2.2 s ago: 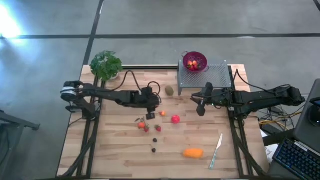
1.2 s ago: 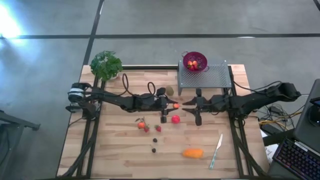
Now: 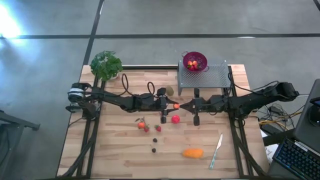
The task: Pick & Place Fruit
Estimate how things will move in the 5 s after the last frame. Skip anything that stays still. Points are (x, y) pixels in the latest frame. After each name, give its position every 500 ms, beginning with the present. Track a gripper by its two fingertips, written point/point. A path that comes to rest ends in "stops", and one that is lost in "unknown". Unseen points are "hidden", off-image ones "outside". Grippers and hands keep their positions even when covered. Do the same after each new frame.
small orange-red fruit: (177, 106) (177, 106) (179, 103) (184, 94) (192, 72) (193, 62) hidden hidden hidden (198, 62) (198, 62)
robot's right gripper: (180, 106)/(180, 106) (180, 106)/(180, 106) (180, 106)/(180, 106) (187, 94)/(187, 94) (196, 72)/(196, 72) (195, 60)/(195, 60) (195, 59)/(195, 59) (198, 59)/(198, 59) (197, 60)/(199, 58) (197, 57)/(200, 53) (196, 82)/(198, 79)

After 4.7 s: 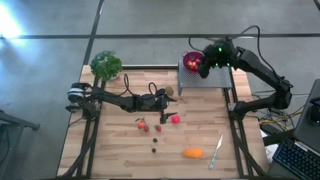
yellow-red cherry: hidden hidden (162, 114) (162, 114) (162, 114) (162, 114) (163, 114) (164, 113) (166, 112) (169, 111) (176, 108)
robot's left gripper: (177, 101)/(178, 113) (174, 103)/(175, 114) (160, 108)/(160, 118) (158, 105)/(158, 115) (161, 108)/(159, 117) (161, 111)/(160, 120) (160, 113)/(160, 118) (160, 114)/(159, 115) (160, 113)/(160, 113) (164, 108)/(164, 108) (172, 107)/(172, 107)
robot's right gripper: (196, 64)/(198, 60) (196, 93)/(198, 88) (191, 103)/(192, 100) (190, 103)/(190, 101) (190, 103)/(190, 101) (190, 103)/(190, 101) (190, 103)/(190, 101) (189, 103)/(190, 100) (190, 103)/(190, 101) (189, 104)/(190, 101) (188, 107)/(189, 102)

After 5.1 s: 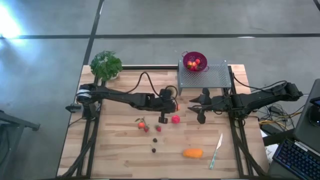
yellow-red cherry: (178, 107) (183, 104) (185, 105) (185, 105) (185, 105) (188, 97) (193, 84) (200, 63) hidden hidden hidden
robot's left gripper: (174, 106)/(174, 106) (180, 103)/(180, 103) (181, 104)/(181, 104) (181, 104)/(181, 104) (181, 104)/(181, 106) (172, 99)/(172, 108) (174, 100)/(174, 109) (174, 104)/(173, 114) stops
robot's right gripper: (188, 108)/(189, 102) (183, 110)/(185, 101) (182, 109)/(184, 101) (183, 107)/(184, 103) (183, 107)/(184, 103) (183, 107)/(184, 103) (190, 87)/(192, 83) (197, 66)/(199, 63) (192, 60)/(195, 58) stops

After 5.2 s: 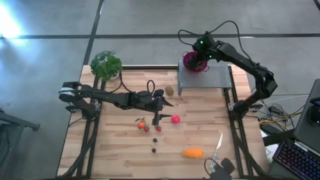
robot's left gripper: (173, 106)/(172, 115) (171, 108)/(169, 117) (166, 115)/(164, 124) (159, 120)/(157, 129) (156, 134)/(152, 143) (156, 141)/(152, 149) (157, 146)/(151, 154) (156, 147)/(151, 154) (157, 148)/(152, 154) (156, 149)/(154, 152) (166, 139)/(164, 143)
robot's right gripper: (190, 59)/(195, 55) (192, 69)/(196, 65) (190, 91)/(193, 86) (187, 99)/(189, 94) (184, 105)/(186, 99) stops

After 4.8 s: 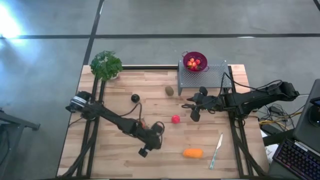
blackberry: hidden (169, 123) (169, 112) (169, 110) (169, 110) (169, 110) (168, 110) (170, 110) (172, 110) (176, 108) (181, 103)
robot's left gripper: (161, 145)/(159, 149) (171, 121)/(170, 126) (171, 108)/(171, 113) (172, 107)/(171, 112) (172, 108)/(171, 113) (172, 108)/(171, 113) (172, 108)/(171, 113) (172, 105)/(171, 117) (172, 103)/(172, 115) (167, 96)/(169, 108) (164, 93)/(167, 104)
robot's right gripper: (185, 104)/(186, 100) (184, 105)/(186, 100) (180, 107)/(181, 102) (171, 110)/(172, 104) (165, 113)/(165, 107) (165, 111)/(165, 110) (165, 109)/(165, 109) (166, 110)/(166, 110) (167, 111)/(167, 111) (174, 108)/(174, 108) (179, 102)/(179, 102)

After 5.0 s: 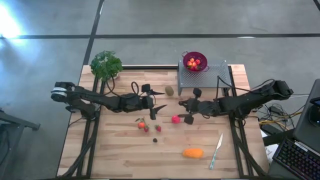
blackberry: (181, 103) (195, 80) (195, 60) hidden hidden hidden (190, 59) stops
robot's left gripper: (164, 93)/(167, 104) (164, 93)/(167, 104) (165, 93)/(167, 104) (165, 93)/(167, 104) (165, 93)/(167, 104) (165, 93)/(167, 104) (165, 93)/(167, 104) (164, 95)/(166, 105) (158, 96)/(160, 107) (151, 108)/(151, 118) (150, 123)/(149, 133)
robot's right gripper: (179, 102)/(179, 102) (193, 80)/(193, 80) (194, 63)/(194, 63) (190, 61)/(190, 61) (192, 62)/(193, 61) (191, 60)/(193, 57) (183, 66)/(184, 64) (177, 88)/(177, 87) (182, 103)/(183, 101) (185, 109)/(185, 106) (187, 107)/(187, 105)

